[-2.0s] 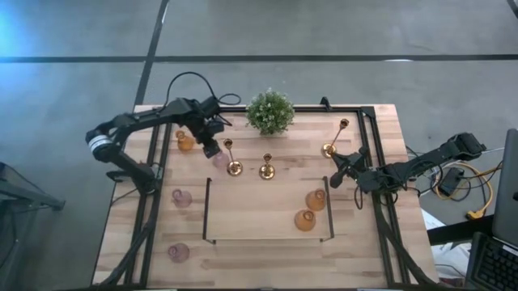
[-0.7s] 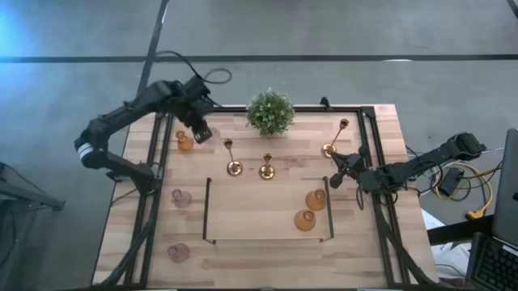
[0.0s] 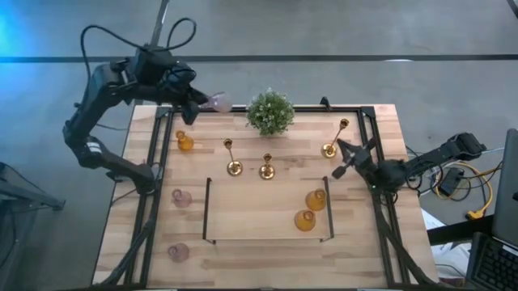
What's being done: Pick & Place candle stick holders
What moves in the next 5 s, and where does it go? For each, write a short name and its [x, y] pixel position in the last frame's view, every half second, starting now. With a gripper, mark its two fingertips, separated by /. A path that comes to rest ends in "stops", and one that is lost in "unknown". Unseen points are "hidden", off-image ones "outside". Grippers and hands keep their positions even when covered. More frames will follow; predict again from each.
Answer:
pink glass candle holder: [219, 102] [243, 119] [258, 133] [262, 144] [266, 155] [271, 160] [276, 160] [282, 183] [301, 219] [290, 237] [281, 234]
robot's left gripper: [208, 100]/[209, 101] [234, 123]/[234, 125] [247, 125]/[248, 126] [254, 135]/[254, 137] [258, 149]/[258, 151] [262, 153]/[263, 155] [263, 149]/[263, 158] [256, 133]/[257, 145] stops
robot's right gripper: [337, 139]/[337, 139] [331, 133]/[331, 133] [293, 154]/[294, 152] [265, 156]/[272, 146] [256, 157]/[264, 145] [259, 155]/[264, 149] [263, 159]/[267, 153] [274, 184]/[277, 177] [293, 220]/[296, 212] [284, 239]/[288, 231] [278, 238]/[283, 232]

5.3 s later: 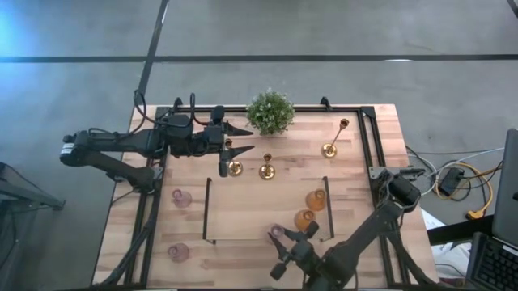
pink glass candle holder: [276, 233] [276, 232] [277, 232] [274, 229] [270, 226] [269, 228] [268, 226] [265, 225] stops
amber glass candle holder: [305, 220] [305, 218] [304, 217] [302, 214] [299, 210] stops
robot's right gripper: [270, 231]/[275, 226] [270, 230]/[274, 224] [271, 230]/[276, 224] [268, 226]/[273, 221] [263, 223]/[269, 217] [261, 225]/[268, 218] [261, 223]/[267, 216] [258, 222]/[264, 215] stops

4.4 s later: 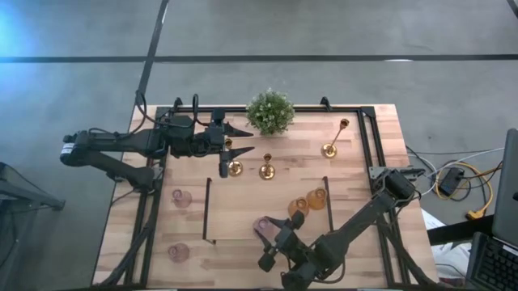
robot's left gripper: [253, 135]/[254, 147] [253, 135]/[254, 147] [253, 135]/[254, 147] [243, 144]/[242, 157] [232, 182]/[228, 193] [240, 209]/[236, 220] [239, 224]/[237, 227] [243, 233]/[243, 233] [254, 233]/[253, 233] [262, 226]/[262, 226] [265, 222]/[265, 222]
robot's right gripper: [255, 228]/[264, 217] [256, 225]/[265, 214] [257, 223]/[267, 211] [267, 216]/[279, 204] [315, 179]/[315, 178] [340, 156]/[340, 156] [347, 149]/[347, 149] stops

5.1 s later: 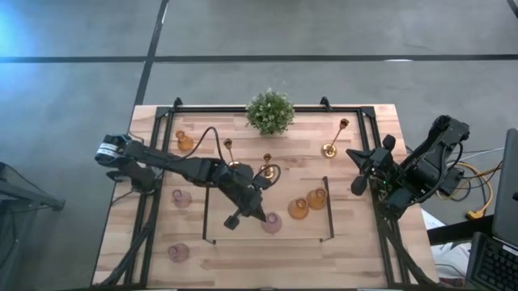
robot's left gripper: [266, 221]/[266, 221] [265, 219]/[265, 219] [264, 228]/[264, 228] [273, 228]/[273, 228] [273, 225]/[273, 225] [251, 209]/[251, 209] [226, 172]/[226, 172] [202, 149]/[202, 149] [191, 179]/[191, 179] [185, 198]/[185, 198] [174, 197]/[175, 201]

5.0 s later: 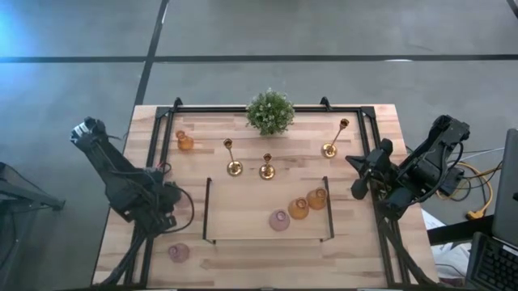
pink glass candle holder: [182, 198] [182, 198] [182, 198] [182, 198] [182, 198] [182, 198] [185, 188] [198, 190] [208, 191] hidden hidden
robot's left gripper: [174, 197]/[175, 201] [173, 193]/[176, 203] [176, 195]/[178, 206] [174, 194]/[177, 203] [176, 191]/[179, 200] [175, 197]/[175, 199] [178, 183]/[179, 185] [188, 175]/[188, 177] [212, 179]/[212, 182] [217, 183]/[216, 185] [217, 191]/[216, 193]

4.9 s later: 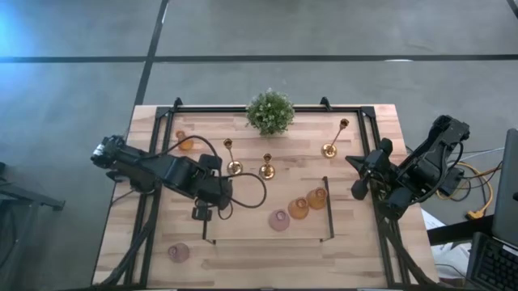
robot's left gripper: [217, 190]/[216, 192] [215, 197]/[215, 199] [216, 198]/[215, 200] [217, 197]/[216, 201] [218, 194]/[216, 202] [216, 188]/[214, 199] [201, 194]/[200, 204] [178, 207]/[178, 215] [177, 213]/[178, 221] [173, 230]/[172, 237] [168, 243]/[167, 250]
robot's right gripper: [346, 158]/[346, 158] [346, 158]/[346, 158] [346, 158]/[346, 158] [346, 158]/[346, 158] [346, 158]/[346, 158] [346, 158]/[346, 158] [348, 157]/[348, 157] [358, 145]/[358, 145] [353, 160]/[353, 160] stops

